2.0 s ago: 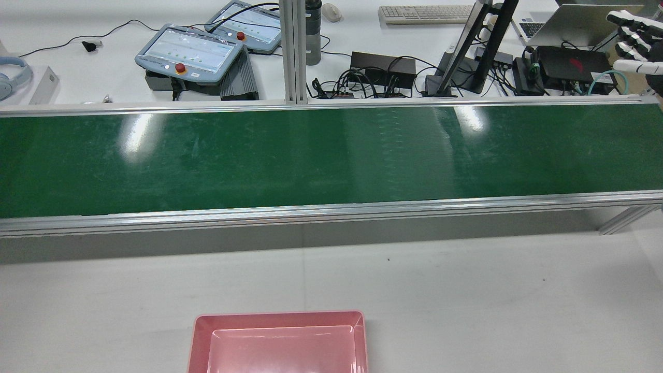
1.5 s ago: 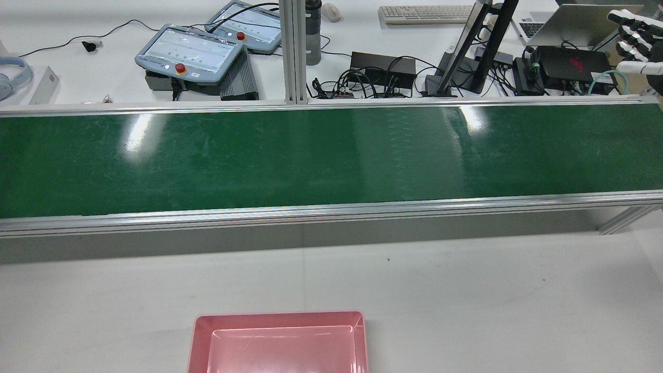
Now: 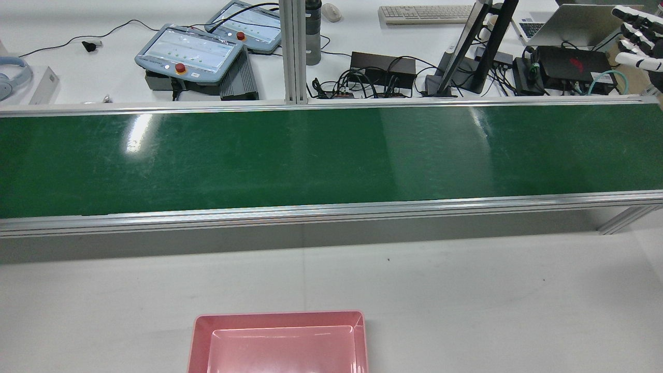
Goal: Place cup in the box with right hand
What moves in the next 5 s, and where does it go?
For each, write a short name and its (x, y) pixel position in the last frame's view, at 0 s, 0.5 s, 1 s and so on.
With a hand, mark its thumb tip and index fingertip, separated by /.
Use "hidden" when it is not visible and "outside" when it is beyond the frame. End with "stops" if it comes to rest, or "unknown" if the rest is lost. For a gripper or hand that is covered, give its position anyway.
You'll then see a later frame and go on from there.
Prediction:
five-fingered robot hand: (617, 58)/(615, 8) (617, 63)/(612, 10) (618, 56)/(614, 7) (629, 65)/(598, 32) (627, 66)/(603, 36) (626, 67)/(608, 40) (625, 68)/(613, 45) stops

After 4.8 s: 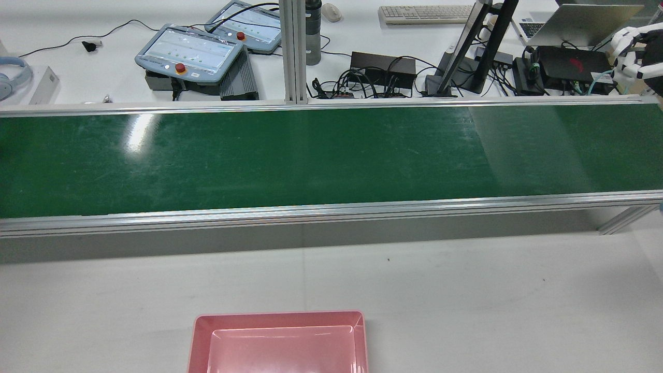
light blue plastic cup: hidden (1, 159) (4, 157) (9, 152) (14, 147) (20, 143) (27, 141) (36, 141) (48, 141) (61, 140) (73, 139)

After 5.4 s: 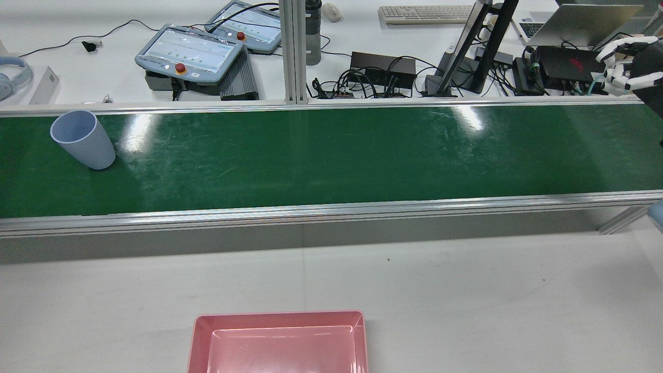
light blue plastic cup: (83, 139) (96, 139) (108, 138) (121, 138) (133, 138) (144, 137) (156, 137) (168, 136) (181, 136) (193, 136) (204, 136)

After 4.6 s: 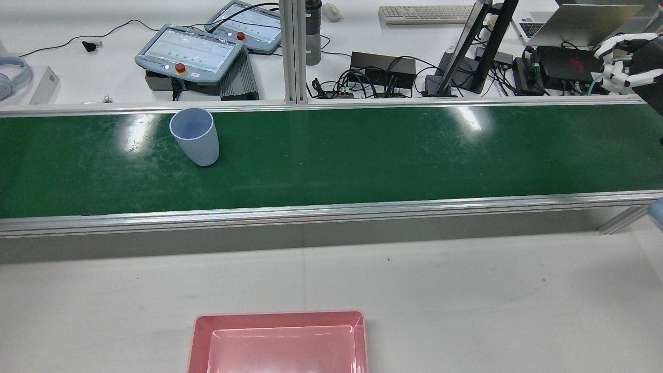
light blue plastic cup: (195, 136) (206, 136) (218, 135) (230, 135) (241, 134) (252, 134) (264, 133) (276, 133) (288, 133) (301, 133) (313, 133)

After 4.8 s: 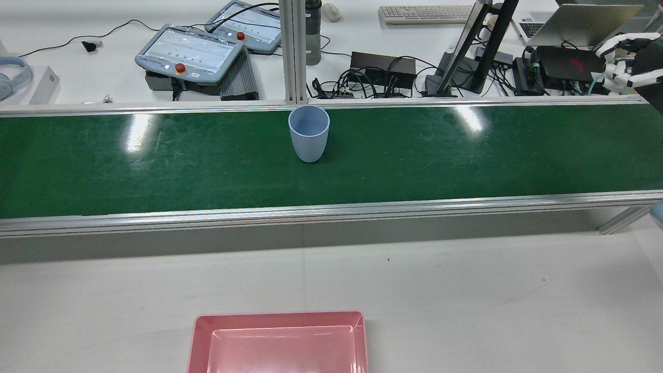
light blue plastic cup: (309, 133) (320, 132) (332, 132) (343, 132) (355, 132) (367, 131) (377, 131) (388, 130) (399, 130) (410, 130) (421, 130)
five-fingered robot hand: (614, 78)/(598, 55) (613, 78)/(597, 55) (612, 78)/(596, 56) (611, 79)/(595, 56) (606, 82)/(590, 59) (598, 88)/(581, 64) (585, 99)/(566, 74) (583, 101)/(563, 77) (582, 102)/(562, 78) (575, 100)/(561, 66) (563, 96)/(556, 43)

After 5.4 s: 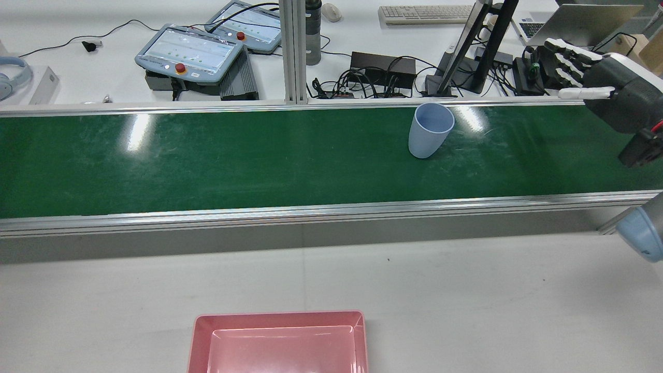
light blue plastic cup: (430, 130) (441, 129) (451, 128) (461, 128) (470, 128) (475, 128) (481, 127) (488, 104) (495, 81) (443, 138) (377, 240)
five-fingered robot hand: (559, 93)/(546, 40) (529, 111)/(507, 48) (507, 132)/(484, 70) (488, 141)/(469, 82) (477, 144)/(460, 90) (469, 144)/(455, 97) (462, 144)/(451, 104) (466, 124)/(454, 86) (470, 104)/(458, 67) (426, 166)/(404, 132) (371, 276)/(338, 247)

